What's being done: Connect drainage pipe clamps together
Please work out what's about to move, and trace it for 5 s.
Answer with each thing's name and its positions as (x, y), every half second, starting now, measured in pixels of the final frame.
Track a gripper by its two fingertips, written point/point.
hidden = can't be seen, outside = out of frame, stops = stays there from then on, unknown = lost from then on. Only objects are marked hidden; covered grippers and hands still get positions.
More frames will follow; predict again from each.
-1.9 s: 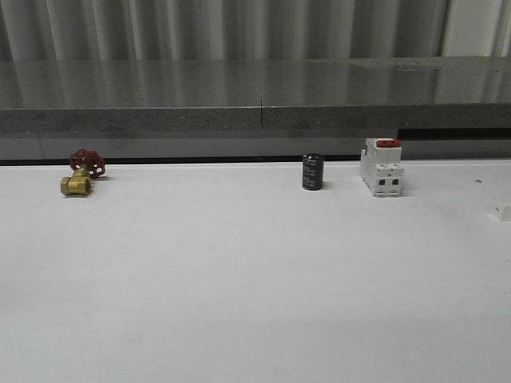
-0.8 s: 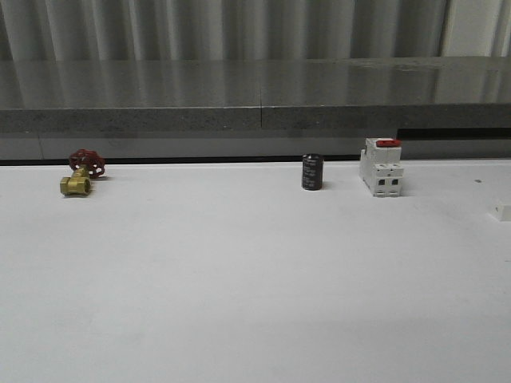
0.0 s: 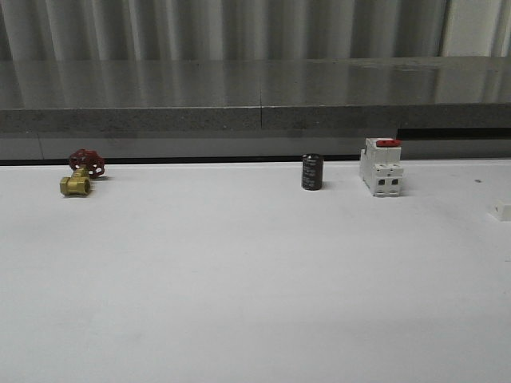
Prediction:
white half-ring pipe clamp: hidden hidden hidden hidden hidden hidden (3, 144) (115, 186) (166, 218) (177, 243) (177, 248)
robot's left gripper: outside outside outside outside outside outside outside (82, 170)/(99, 169) (143, 227)/(158, 226) (145, 243)/(160, 243) (124, 242)/(180, 241)

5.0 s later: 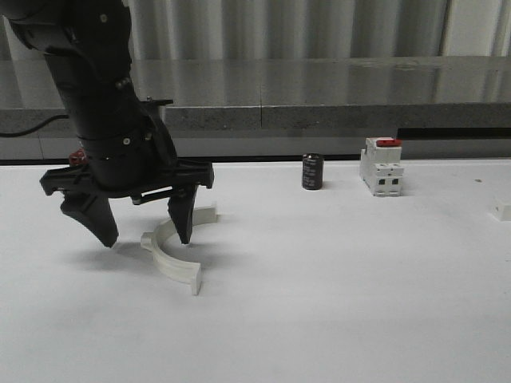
white half-ring pipe clamp: (505, 210) (505, 210) (505, 210) (505, 210) (505, 210) (505, 210) (505, 210) (505, 210) (505, 210) (482, 200) (426, 177)
robot's left gripper: (124, 242)/(180, 241) (61, 56)/(123, 55) outside outside outside stops
robot's right gripper: outside outside outside outside outside outside outside outside outside outside (485, 176)/(505, 179)

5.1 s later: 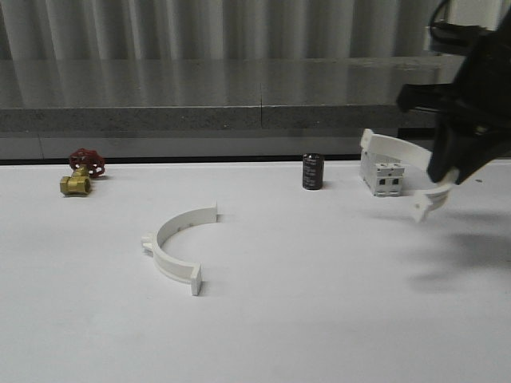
white half-ring pipe clamp: (415, 172) (361, 194) (307, 216) (252, 239) (240, 243) (236, 245) stops
robot's right gripper: (448, 176)/(468, 179) (327, 196)/(346, 197) (271, 221)/(289, 222) (268, 239)/(285, 240) (257, 243)/(275, 245) (234, 240)/(275, 247) (263, 137)/(305, 139) outside outside outside outside

